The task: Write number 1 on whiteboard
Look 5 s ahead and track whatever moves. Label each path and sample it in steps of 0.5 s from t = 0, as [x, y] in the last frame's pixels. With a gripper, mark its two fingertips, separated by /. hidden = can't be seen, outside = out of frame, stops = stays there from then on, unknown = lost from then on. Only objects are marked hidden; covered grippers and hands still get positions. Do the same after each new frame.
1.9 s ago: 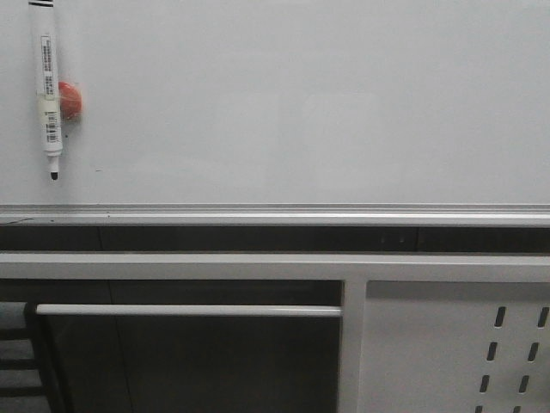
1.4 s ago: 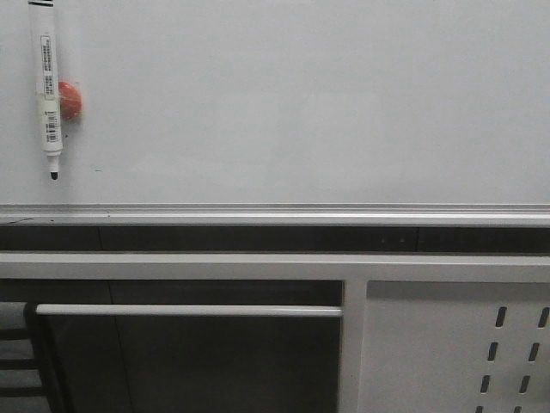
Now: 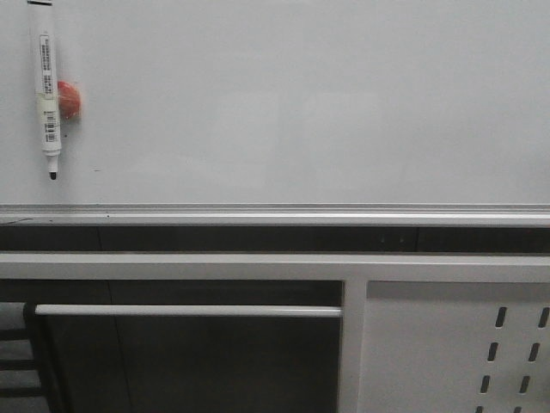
left gripper: outside outside outside [49, 127]/[4, 148] [90, 147]/[45, 169] [97, 151]/[63, 180] [96, 157]/[71, 186] [94, 142]/[72, 170] [87, 120]/[68, 150] [80, 124]/[67, 157] [74, 128]/[66, 163]

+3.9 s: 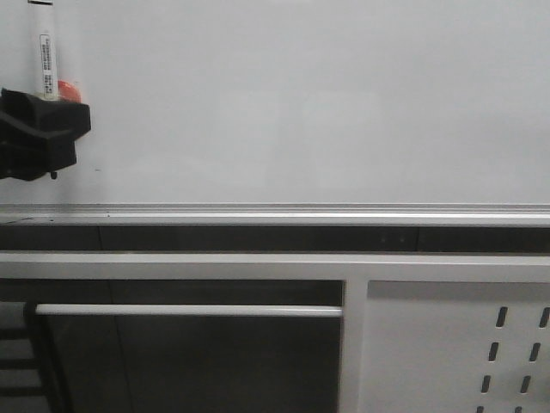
white marker with red magnet: [48, 86] [48, 86] [48, 86] [50, 92] [64, 131] [85, 168] [131, 189] [207, 194] [209, 194] [211, 194] [217, 196]
left gripper: [88, 119]/[69, 149] [82, 123]/[68, 155] [75, 127]/[66, 162] [71, 137]/[68, 171] [83, 178]/[83, 199] [102, 219]/[106, 228] [140, 241]/[147, 256] [205, 243]/[213, 260] [200, 240]/[206, 262] [194, 237]/[199, 264] [193, 235]/[196, 267]

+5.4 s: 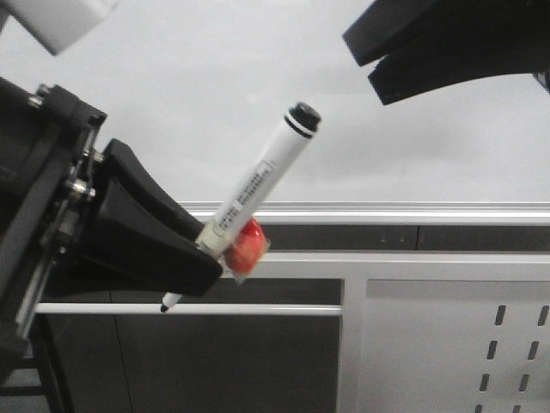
white marker with red magnet: [239, 206] [252, 196] [265, 186] [291, 182] [288, 184] [285, 182] [282, 180] [278, 178] [275, 175] [277, 173] [297, 141]
left gripper: [211, 241]/[215, 280] [223, 229]/[228, 266] [235, 217]/[241, 252] [258, 219]/[263, 257] [254, 219]/[260, 256] [253, 206]/[262, 247] [251, 193]/[264, 239] [252, 180]/[267, 235] [205, 157]/[224, 227] [114, 131]/[142, 190] [58, 150]/[86, 196]
right gripper: [352, 50]/[376, 90] [333, 77]/[364, 120] [314, 103]/[352, 150] [307, 94]/[346, 143] [309, 96]/[347, 144] [315, 101]/[347, 141] [320, 107]/[346, 138] [323, 110]/[344, 135] [320, 107]/[339, 132] [320, 107]/[339, 129] [337, 83]/[356, 99]

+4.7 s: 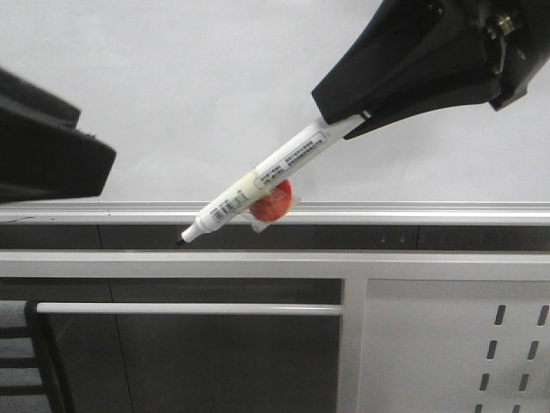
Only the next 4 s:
white marker with red magnet: [278, 172] [310, 120] [343, 68] [368, 27] [381, 5] [365, 17] [355, 25] stops
left gripper: [76, 120]/[108, 172] [47, 170]/[72, 212] [17, 220]/[36, 252] [0, 251]/[13, 277] [0, 254]/[12, 281] [0, 260]/[9, 286] [0, 255]/[2, 274] outside outside
right gripper: [321, 108]/[339, 128] [348, 66]/[368, 80] [376, 25]/[396, 31] [393, 0]/[412, 2] outside [398, 0]/[421, 0] stops

